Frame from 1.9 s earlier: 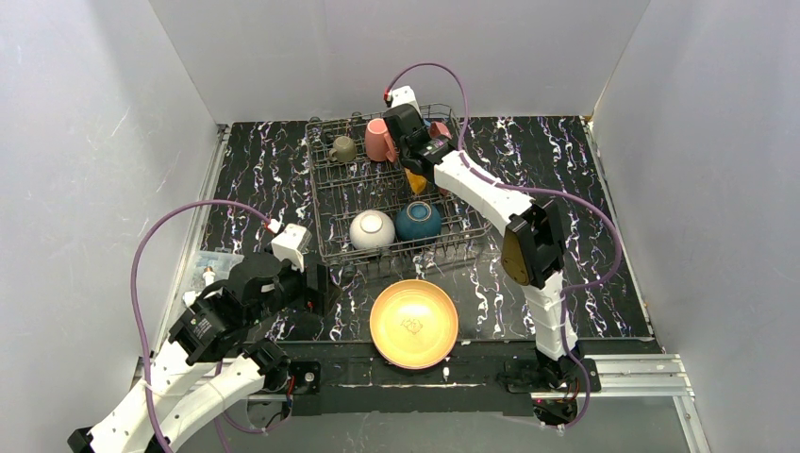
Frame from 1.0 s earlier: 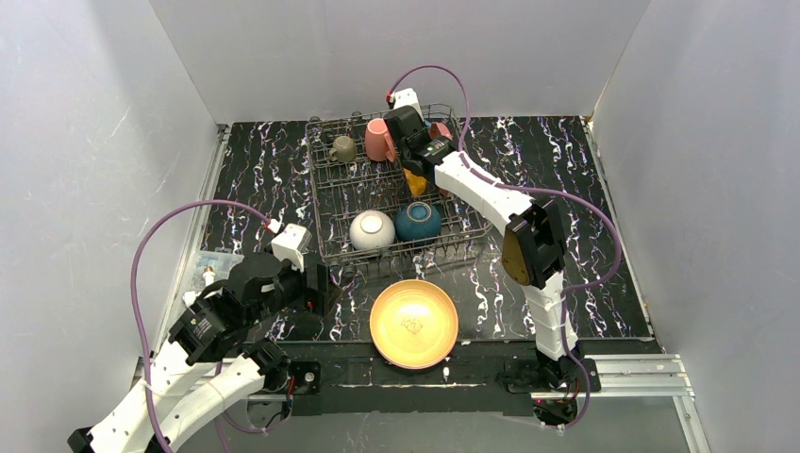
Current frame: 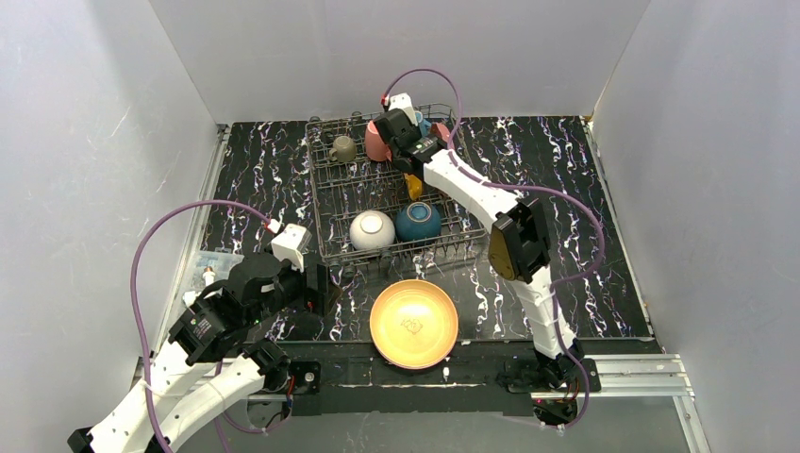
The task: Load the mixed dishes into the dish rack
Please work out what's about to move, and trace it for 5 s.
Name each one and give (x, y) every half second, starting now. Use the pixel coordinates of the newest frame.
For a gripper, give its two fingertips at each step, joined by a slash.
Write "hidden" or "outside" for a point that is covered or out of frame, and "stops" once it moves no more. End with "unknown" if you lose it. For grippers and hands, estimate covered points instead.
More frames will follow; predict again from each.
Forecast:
robot's right gripper: (409, 153)/(418, 150) (408, 154)/(417, 152) (408, 154)/(416, 152) (400, 167)/(417, 163) (399, 164)/(419, 160) (396, 152)/(422, 148) (397, 158)/(425, 153) (407, 170)/(431, 165) (399, 166)/(421, 161) (394, 156)/(415, 151) (405, 154)/(426, 149)

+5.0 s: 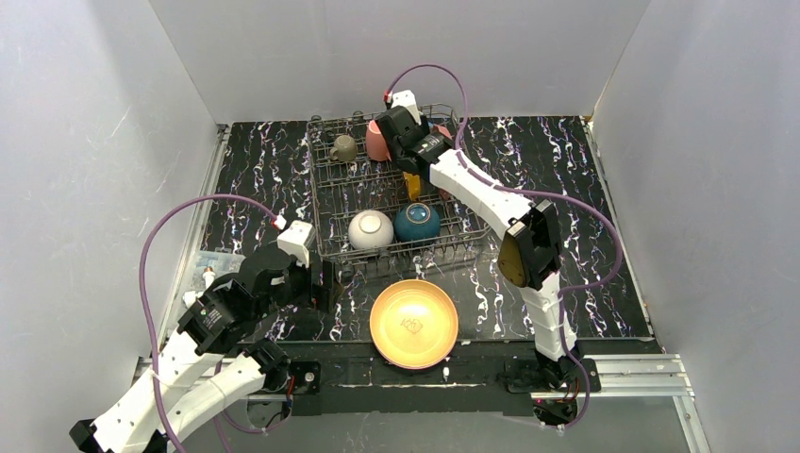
orange scalloped plate: (409, 168) (410, 168) (410, 168) (401, 170) (385, 174) stops
robot's left gripper: (309, 273)/(343, 286) (309, 273)/(343, 286) (308, 273)/(343, 286) (308, 273)/(343, 286) (309, 273)/(343, 286) (308, 272)/(342, 286) (308, 272)/(342, 286) (308, 273)/(342, 286) (328, 280)/(360, 292) (351, 277)/(383, 284) (366, 271)/(397, 274)
robot's right gripper: (405, 154)/(425, 149) (409, 157)/(429, 153) (411, 157)/(432, 154) (410, 157)/(432, 153) (426, 141)/(451, 139) (429, 148)/(455, 146) (419, 159)/(444, 156) (410, 190)/(427, 185) (402, 193)/(418, 188) (405, 200)/(421, 195) (400, 205)/(417, 199)

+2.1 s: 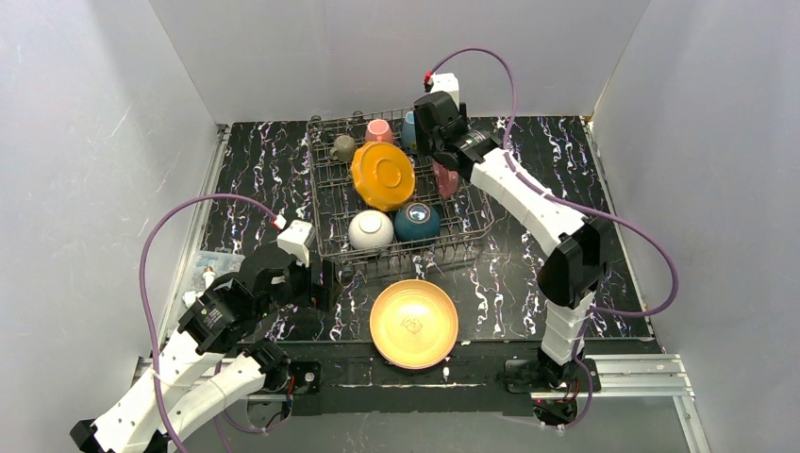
robot's left gripper: (309, 273)/(343, 286) (308, 272)/(342, 286) (308, 272)/(342, 286) (308, 273)/(342, 286) (328, 280)/(360, 292) (351, 277)/(383, 284) (366, 271)/(397, 274) (370, 268)/(401, 268) stops
robot's right gripper: (426, 141)/(452, 139) (429, 148)/(455, 146) (419, 160)/(443, 156) (410, 190)/(427, 185) (402, 193)/(418, 188) (405, 200)/(421, 195) (400, 205)/(417, 199) (401, 208)/(417, 203) (402, 213)/(417, 209) (406, 210)/(425, 205) (413, 209)/(434, 203)

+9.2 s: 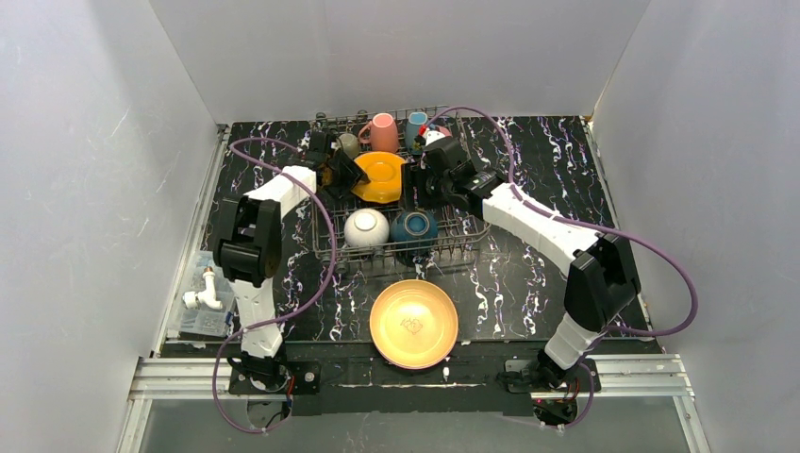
orange scalloped plate: (380, 176) (379, 174) (387, 173) (401, 174) (392, 175) (383, 177) (379, 177) (380, 176) (381, 175) stops
robot's left gripper: (355, 192)/(367, 180) (356, 171)/(361, 166) (357, 170)/(362, 165) (368, 164)/(373, 160) (394, 140)/(394, 140) (408, 147)/(408, 147) (382, 152)/(404, 149) (341, 182)/(367, 168) (344, 192)/(370, 173) (348, 201)/(372, 181) (353, 199)/(373, 182)
robot's right gripper: (400, 202)/(424, 198) (401, 203)/(425, 200) (402, 202)/(426, 198) (403, 200)/(428, 196) (406, 202)/(432, 198) (412, 201)/(438, 197) (414, 201)/(441, 198) stops

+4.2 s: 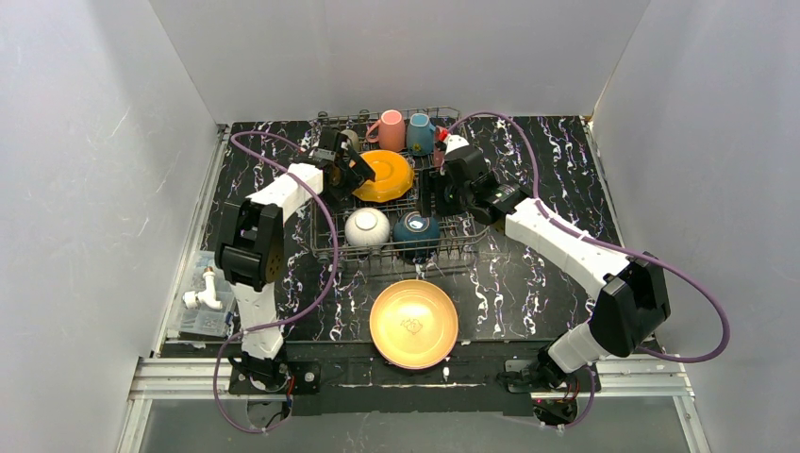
orange scalloped plate: (381, 175) (381, 175) (384, 167) (386, 164) (387, 166) (389, 171) (399, 171) (407, 170) stops
robot's left gripper: (348, 202)/(372, 181) (353, 199)/(373, 182) (359, 172)/(363, 169) (361, 171)/(366, 167) (363, 171)/(369, 168) (367, 175)/(374, 174) (375, 172)/(381, 171) (405, 170)/(405, 170) (408, 169)/(413, 169) (407, 170)/(422, 171) (403, 165)/(422, 168)
robot's right gripper: (416, 206)/(444, 202) (417, 206)/(444, 203) (417, 207)/(444, 203) (417, 205)/(443, 202) (416, 205)/(443, 202) (416, 205)/(443, 202) (419, 205)/(446, 202) (426, 200)/(455, 197) (430, 202)/(460, 199) (435, 204)/(466, 201) (438, 207)/(469, 204)

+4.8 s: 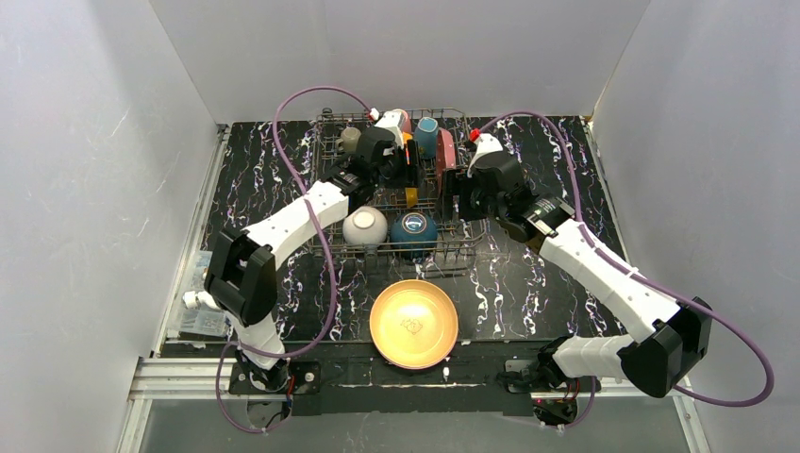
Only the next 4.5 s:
small grey-green cup: (350, 140) (350, 140) hidden (350, 140) (350, 140) (349, 141) (346, 143) (341, 146) stops
robot's left gripper: (406, 171)/(423, 173) (400, 167)/(418, 170) (346, 178)/(380, 184) (284, 222)/(322, 218) (297, 240)/(322, 233) (311, 241)/(317, 240) (318, 250)/(320, 250) (329, 259)/(331, 258) (322, 263)/(335, 259) (309, 253)/(332, 248)
robot's right gripper: (436, 204)/(467, 200) (438, 208)/(469, 205) (435, 208)/(463, 206) (420, 203)/(446, 199) (411, 185)/(435, 181) (396, 165)/(422, 160) (404, 162)/(427, 156) (410, 159)/(429, 155) (409, 158)/(431, 154) (418, 161)/(445, 157)

